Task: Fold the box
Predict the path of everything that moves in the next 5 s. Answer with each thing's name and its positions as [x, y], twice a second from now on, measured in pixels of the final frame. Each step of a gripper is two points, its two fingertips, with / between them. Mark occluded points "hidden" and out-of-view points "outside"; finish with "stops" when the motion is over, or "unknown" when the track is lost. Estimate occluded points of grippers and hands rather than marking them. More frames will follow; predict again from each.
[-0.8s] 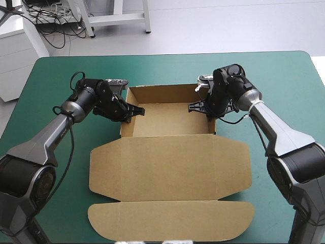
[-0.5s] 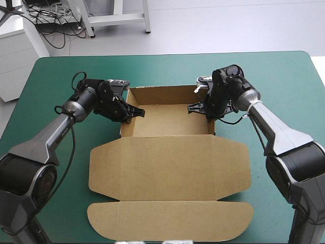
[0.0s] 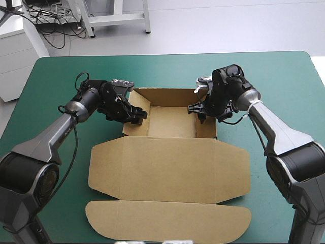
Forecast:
brown cardboard box with open lid: [169, 164] [169, 164] [169, 164] [169, 164] [169, 164] [205, 157] [242, 150] [279, 143] [277, 145] stops
left gripper: [140, 125]/[124, 122] [130, 93]/[115, 90] [92, 55]/[67, 52] [80, 102]/[53, 94] [69, 171]/[41, 161] [67, 183]/[38, 174] [65, 194]/[36, 185] [63, 205]/[34, 197] [62, 206]/[34, 197] [62, 206]/[34, 197] [63, 203]/[35, 195]
right gripper: [202, 123]/[220, 122] [202, 91]/[221, 90] [212, 94]/[232, 94] [202, 113]/[221, 113] [202, 120]/[219, 120] outside outside outside outside outside [290, 172]/[317, 169]

